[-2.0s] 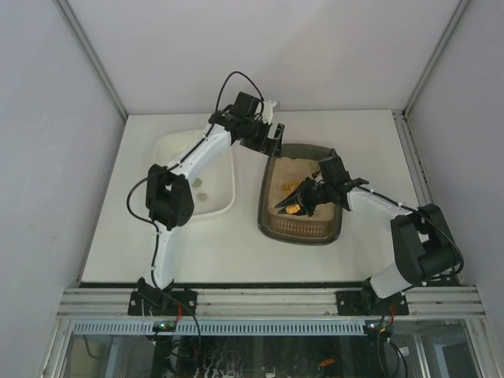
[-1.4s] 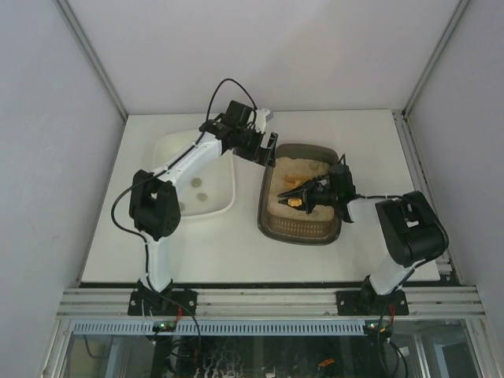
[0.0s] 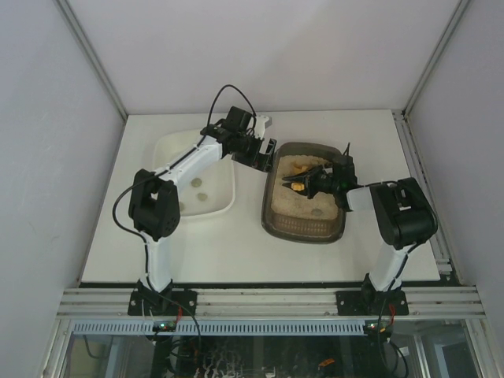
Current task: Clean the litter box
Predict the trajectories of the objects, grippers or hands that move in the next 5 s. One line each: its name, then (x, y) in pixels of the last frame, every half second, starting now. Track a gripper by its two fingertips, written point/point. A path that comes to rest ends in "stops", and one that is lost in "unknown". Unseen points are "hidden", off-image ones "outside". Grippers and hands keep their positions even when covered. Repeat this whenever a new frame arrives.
yellow slotted litter scoop: (299, 174) (303, 172) (306, 175) (308, 180) (309, 186) (308, 189) (306, 192) (301, 192) (261, 147) (232, 149) (210, 161)
grey-green litter clump: hidden hidden hidden hidden (305, 170) (303, 175) (300, 180) (295, 183) (264, 134) hidden hidden
robot's left gripper: (253, 164)/(273, 171) (250, 172)/(270, 179) (239, 172)/(260, 180) (210, 176)/(231, 187) (190, 189)/(213, 200) (185, 197)/(208, 207) (182, 202)/(205, 212) (173, 206)/(196, 214) (128, 186)/(156, 185) (119, 189)/(147, 185) (110, 187)/(139, 181)
robot's right gripper: (284, 179)/(284, 182) (284, 181)/(285, 184) (285, 204)/(286, 206) (288, 215)/(288, 217) (290, 221)/(292, 222) (295, 227)/(297, 227) (291, 226)/(292, 227) (286, 220)/(286, 222) (247, 177)/(249, 178) (205, 187)/(208, 187) (228, 198)/(231, 196)

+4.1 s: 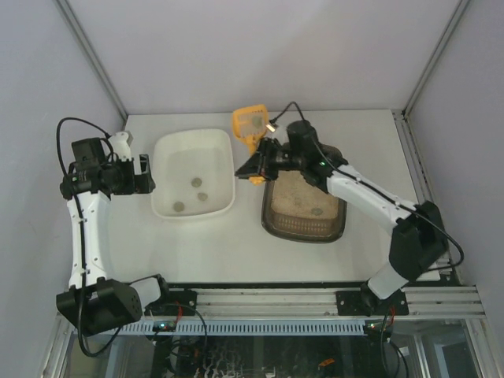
yellow slotted litter scoop: (252, 136) (227, 152) (209, 160) (211, 158) (249, 150) (298, 200) (292, 198) (291, 190) (300, 187) (307, 180) (306, 173)
grey-green litter clump: (257, 121) hidden hidden hidden (186, 195) stops
robot's left gripper: (126, 186)/(154, 185) (116, 189)/(145, 185) (110, 187)/(139, 181) (108, 187)/(138, 181) (149, 173)/(177, 174) (194, 135)/(220, 141) (204, 144)/(229, 150) (197, 148)/(223, 155) (197, 148)/(223, 155) (196, 151)/(222, 159) (198, 153)/(223, 160)
robot's right gripper: (236, 176)/(238, 177) (206, 190)/(210, 190) (231, 194)/(234, 192) (232, 188)/(235, 185) (256, 194)/(260, 192) (273, 224)/(274, 226) (266, 203)/(265, 206) (267, 191)/(266, 194) (275, 185)/(274, 188) (284, 175)/(283, 178) (284, 165)/(283, 168)

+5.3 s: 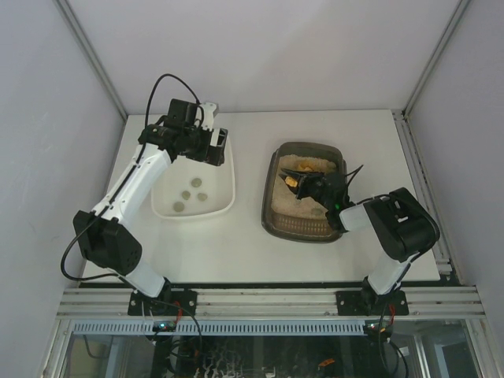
yellow slotted litter scoop: (302, 172) (310, 171) (308, 172) (306, 170) (305, 167) (303, 163) (298, 160) (296, 166) (299, 177) (303, 179) (306, 182)
dark litter box with sand: (304, 192) (304, 192) (304, 192) (304, 192) (304, 192) (306, 187) (307, 181) stops
grey-green litter clump: hidden hidden hidden hidden hidden hidden hidden (300, 152) (298, 161) (299, 169) (299, 177)
grey-green litter clump: (332, 165) (332, 165) (330, 164) hidden hidden hidden (322, 148) stops
robot's left gripper: (198, 153)/(223, 160) (198, 153)/(223, 160) (198, 153)/(223, 160) (198, 153)/(223, 160) (198, 153)/(223, 160) (198, 153)/(223, 160) (198, 153)/(224, 160) (198, 156)/(223, 164) (195, 162)/(219, 173) (193, 174)/(216, 186) (184, 188)/(207, 202)
robot's right gripper: (282, 170)/(281, 173) (289, 168)/(288, 172) (287, 171)/(286, 174) (285, 167)/(284, 171) (288, 161)/(287, 164) (284, 162)/(284, 165) (276, 168)/(277, 171) (272, 179)/(273, 181) (277, 197)/(278, 199) (283, 205)/(283, 206) (288, 213)/(289, 214)

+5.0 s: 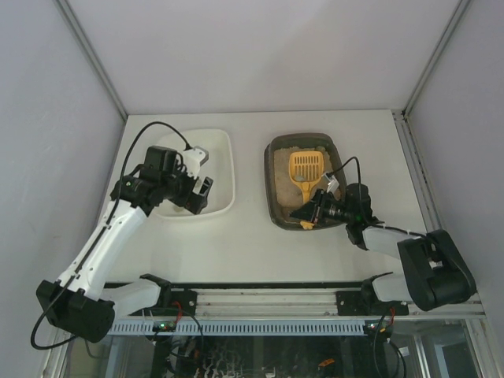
yellow slotted litter scoop: (306, 182) (311, 187) (300, 179) (291, 156) (281, 133) (242, 146) (212, 160) (242, 160) (308, 151) (325, 164) (332, 175)
grey-green litter clump: (299, 178) (306, 178) (299, 164) (291, 145) (284, 127) hidden hidden hidden (226, 198) stops
robot's left gripper: (183, 189)/(206, 203) (180, 204)/(202, 217) (176, 209)/(199, 222) (174, 212)/(196, 222) (146, 205)/(174, 208) (130, 207)/(157, 203) (127, 209)/(155, 205) (136, 196)/(165, 199) (183, 130)/(209, 133) (247, 137)/(271, 140) (257, 156)/(281, 153)
robot's right gripper: (289, 214)/(290, 215) (290, 220)/(291, 221) (287, 216)/(288, 217) (293, 209)/(293, 210) (267, 169)/(269, 171) (210, 189)/(213, 189) (226, 196)/(229, 194) (239, 193)/(242, 191) (297, 188)/(301, 188) (305, 214)/(308, 214) (307, 208)/(310, 209)

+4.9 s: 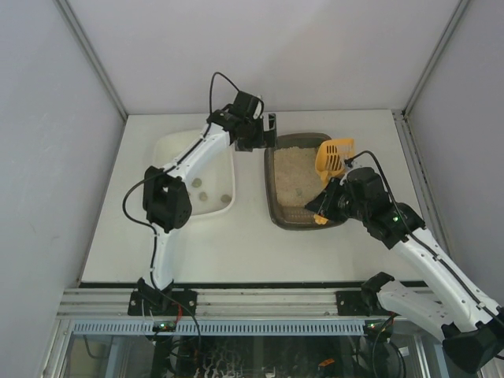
yellow slotted litter scoop: (332, 173) (334, 182) (326, 194) (321, 199) (317, 203) (307, 193) (291, 177) (287, 173) (286, 171) stops
dark litter box with sand: (306, 181) (306, 181) (305, 182) (303, 185) (300, 188) (297, 193) (297, 195) stops
grey-green litter clump: hidden (320, 149) (320, 150) (317, 152) (314, 155) (311, 159) (313, 162) hidden hidden hidden hidden
robot's left gripper: (254, 150)/(278, 147) (263, 163)/(284, 160) (261, 177)/(279, 175) (267, 181)/(278, 180) (261, 187)/(271, 186) (258, 192)/(269, 191) (259, 193)/(269, 193) stops
robot's right gripper: (306, 207)/(309, 209) (311, 213)/(313, 215) (299, 228)/(301, 229) (288, 218)/(289, 220) (291, 219)/(291, 222) (283, 202)/(282, 206) (272, 178)/(272, 182) (268, 175)/(267, 178) (272, 174)/(272, 177) (270, 167)/(270, 170) (267, 168)/(268, 171)

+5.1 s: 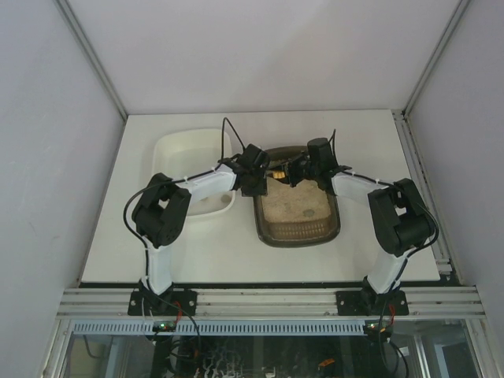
yellow slotted litter scoop: (285, 167) (287, 171) (291, 175) (293, 183) (285, 203) (290, 203) (291, 193) (287, 180) (289, 176) (284, 173) (284, 177)
grey-green litter clump: hidden hidden hidden hidden (309, 172) (308, 171) (308, 171) (308, 171) hidden hidden (293, 159)
robot's right gripper: (266, 171)/(267, 175) (265, 181)/(265, 184) (265, 193)/(266, 195) (267, 205)/(268, 207) (262, 220)/(263, 223) (275, 211)/(275, 214) (274, 196)/(273, 199) (269, 180)/(269, 184) (272, 179)/(272, 182) (267, 180)/(268, 183) (267, 190)/(268, 193)

